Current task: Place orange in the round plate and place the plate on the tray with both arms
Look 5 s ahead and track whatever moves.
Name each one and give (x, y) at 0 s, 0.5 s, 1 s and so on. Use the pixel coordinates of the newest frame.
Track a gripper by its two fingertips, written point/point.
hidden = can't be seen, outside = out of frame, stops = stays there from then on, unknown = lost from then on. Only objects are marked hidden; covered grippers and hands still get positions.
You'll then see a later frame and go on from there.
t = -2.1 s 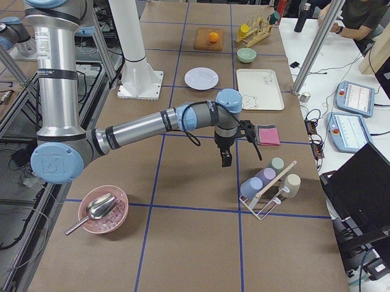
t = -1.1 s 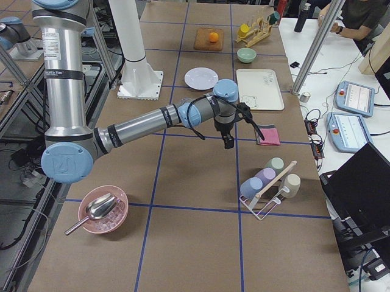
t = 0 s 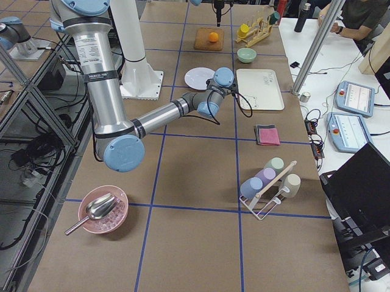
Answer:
orange: (213, 37) (213, 37) (213, 37) (213, 37) (212, 36) (212, 38) (210, 44) (207, 56) (204, 68) (204, 75) (204, 78)
robot's left gripper: (218, 20)/(218, 26) (219, 30)/(220, 35) (217, 33)/(218, 39) (214, 36)/(215, 42) (212, 37)/(213, 43) (210, 33)/(210, 39) (210, 42)/(211, 48) (206, 58)/(208, 64) (203, 68)/(204, 74) (203, 68)/(204, 75) (208, 61)/(208, 68)
robot's right gripper: (208, 91)/(211, 107) (209, 81)/(212, 97) (208, 80)/(211, 95) (206, 80)/(209, 95) (206, 80)/(209, 95) (206, 80)/(209, 95) (205, 80)/(208, 94) (201, 77)/(202, 90) (200, 79)/(201, 91) stops

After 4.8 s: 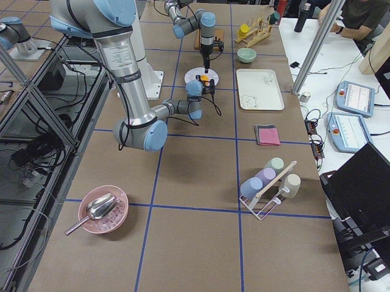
orange: (204, 79) (204, 77) (204, 75) (204, 73) (206, 71) (215, 64) (230, 65) (246, 70) (260, 75) (260, 81) (259, 84)
white round plate: (201, 78) (201, 77) (201, 75) (201, 73) (204, 72) (213, 65) (227, 67) (244, 71) (257, 76) (256, 82) (255, 86)
robot's left gripper: (205, 66)/(206, 73) (211, 55)/(211, 61) (215, 49)/(214, 55) (216, 47)/(215, 53) (217, 44)/(216, 50) (223, 32)/(221, 38) (228, 22)/(224, 28) (228, 19)/(225, 26) stops
robot's right gripper: (200, 81)/(201, 93) (200, 80)/(200, 90) (200, 79)/(200, 87) (201, 78)/(201, 79) (202, 75)/(202, 76) (208, 70)/(208, 71) (225, 68)/(225, 68) (240, 69)/(240, 70) (249, 77)/(248, 78) (247, 82)/(247, 82) (247, 83)/(244, 90)

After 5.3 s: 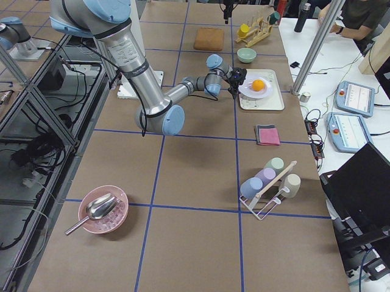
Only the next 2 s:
robot's left gripper: (229, 17)/(226, 24) (229, 16)/(226, 22) (227, 3)/(223, 9) outside/(219, 1) outside/(218, 1)
robot's right gripper: (244, 80)/(240, 92) (241, 82)/(238, 96) (236, 89)/(238, 100) (234, 110)/(238, 123) (231, 141)/(236, 158)

